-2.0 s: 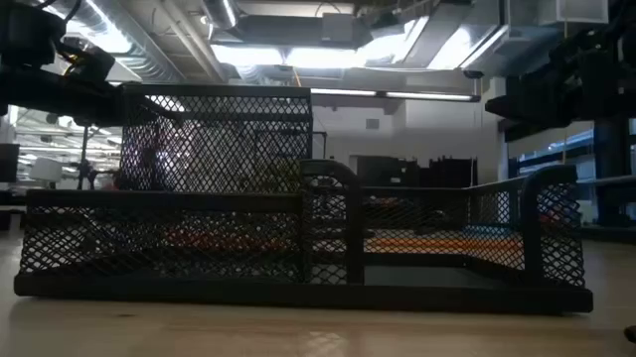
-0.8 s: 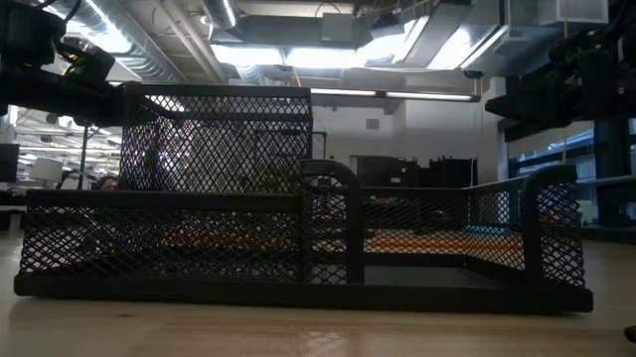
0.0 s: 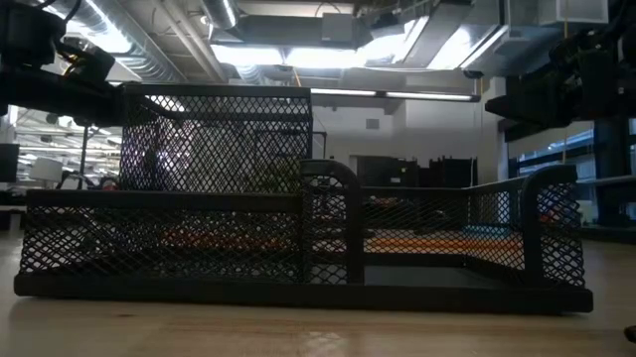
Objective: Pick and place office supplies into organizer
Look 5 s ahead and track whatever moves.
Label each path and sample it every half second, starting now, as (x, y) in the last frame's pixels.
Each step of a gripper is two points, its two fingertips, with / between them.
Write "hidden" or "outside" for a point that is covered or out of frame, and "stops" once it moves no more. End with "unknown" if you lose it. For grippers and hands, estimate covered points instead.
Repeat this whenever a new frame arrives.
left gripper: (164, 113)/(164, 113) (164, 113)/(164, 113) (164, 113)/(164, 113) (164, 113)/(164, 113) (164, 113)/(164, 113) (165, 113)/(165, 113) (176, 104)/(176, 104) (197, 136)/(200, 135) (218, 168)/(223, 166) (218, 205)/(229, 202) (201, 225)/(223, 222)

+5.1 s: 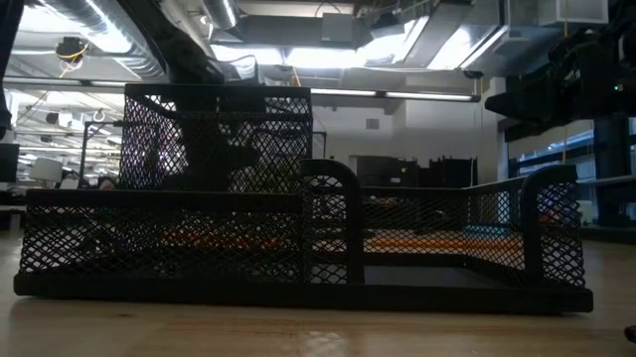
left gripper: (199, 227)/(223, 224) (197, 229)/(222, 226) (211, 229)/(234, 226) (245, 228)/(257, 226) (264, 228)/(272, 226) (280, 227)/(286, 226) stops
right gripper: (484, 102)/(485, 105) (484, 102)/(485, 105) (484, 103)/(484, 106) (470, 113)/(471, 116) (421, 123)/(423, 127) (377, 134)/(380, 139) (366, 144)/(366, 154) (354, 154)/(352, 169) (344, 169)/(342, 186) (334, 194)/(338, 209) (326, 213)/(334, 226)

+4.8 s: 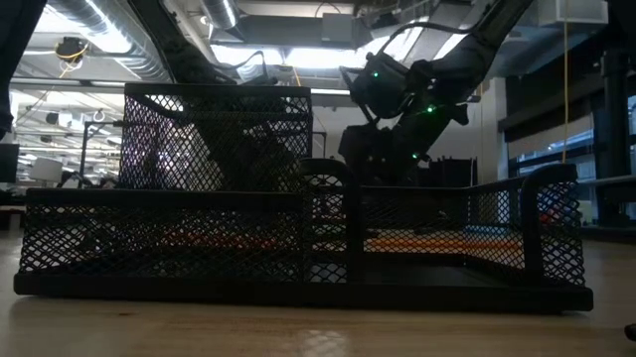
green-handled scissors: hidden hidden hidden hidden hidden hidden hidden hidden hidden (324, 196) (332, 159)
left gripper: (280, 227)/(286, 226) (280, 227)/(286, 226) (280, 227)/(286, 226) (278, 227)/(284, 226) (275, 228)/(282, 227) (272, 228)/(280, 227) (269, 228)/(278, 227) (266, 228)/(275, 227) (271, 207)/(279, 205) (255, 172)/(261, 171) (207, 174)/(213, 173)
right gripper: (328, 210)/(336, 224) (323, 217)/(330, 229) (323, 226)/(329, 234) (330, 228)/(335, 234) (337, 229)/(342, 234) (344, 231)/(348, 234) (352, 232)/(356, 234) (355, 232)/(359, 234) (360, 231)/(364, 233) (365, 207)/(369, 209) (371, 153)/(376, 155)

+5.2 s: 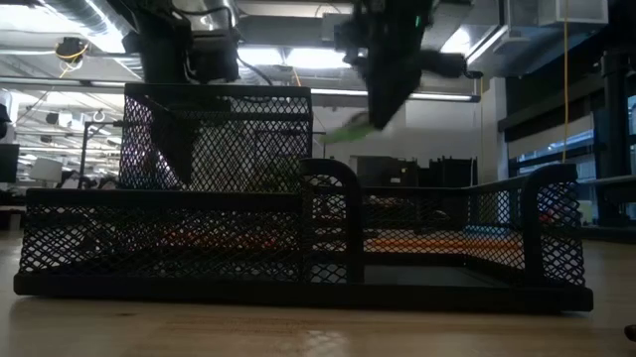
green-handled scissors: (338, 135) (323, 42) (293, 8) (307, 9) (339, 28) (313, 33) (293, 54) (283, 75) (273, 97) stops
black mesh desk organizer: (293, 216) (293, 216) (293, 216) (293, 216) (293, 216) (293, 216) (293, 216) (284, 215) (275, 214) (275, 204) (275, 205)
right gripper: (375, 127)/(381, 129) (395, 31)/(401, 33) (390, 0)/(397, 0) (422, 0)/(430, 0) (437, 15)/(445, 16) (383, 20)/(393, 27) (373, 30)/(388, 37) (365, 56)/(379, 61) (357, 81)/(371, 86) (352, 88)/(366, 94) (350, 87)/(365, 95)

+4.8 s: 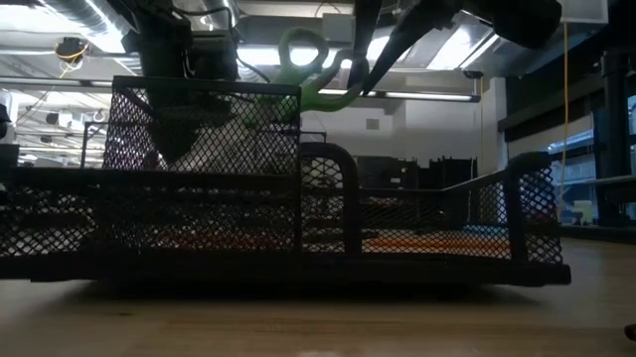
green-handled scissors: (275, 98) (273, 104) (277, 101) (269, 96) (260, 91) (257, 93) (259, 100) (260, 106) stops
black mesh desk organizer: (275, 198) (274, 214) (274, 214) (270, 214) (265, 214) stops
right gripper: (350, 89)/(364, 95) (350, 83)/(366, 94) (343, 79)/(361, 88) (324, 66)/(344, 77) (306, 53)/(328, 65) outside outside outside outside outside (329, 75)/(332, 81)

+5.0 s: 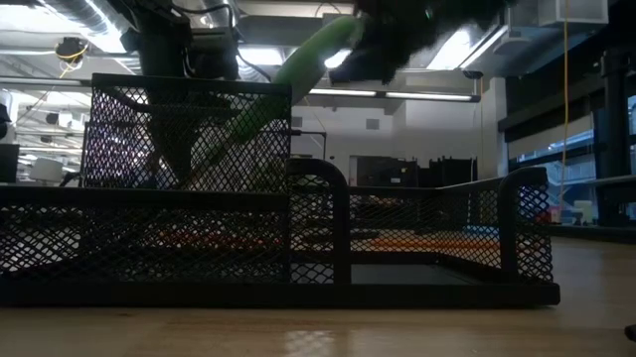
left gripper: (182, 184)/(187, 183) (182, 184)/(187, 183) (175, 183)/(183, 182) (151, 198)/(171, 196) (138, 219)/(163, 216) (145, 224)/(164, 222) (149, 227)/(165, 225) stops
right gripper: (329, 75)/(332, 81) (331, 143)/(334, 147) (320, 177)/(323, 180) (317, 171)/(320, 176) (318, 170)/(322, 177) (333, 178)/(339, 195) (341, 186)/(346, 209) (334, 201)/(338, 220) (327, 215)/(331, 232) (315, 211)/(317, 227) (309, 227)/(312, 237)

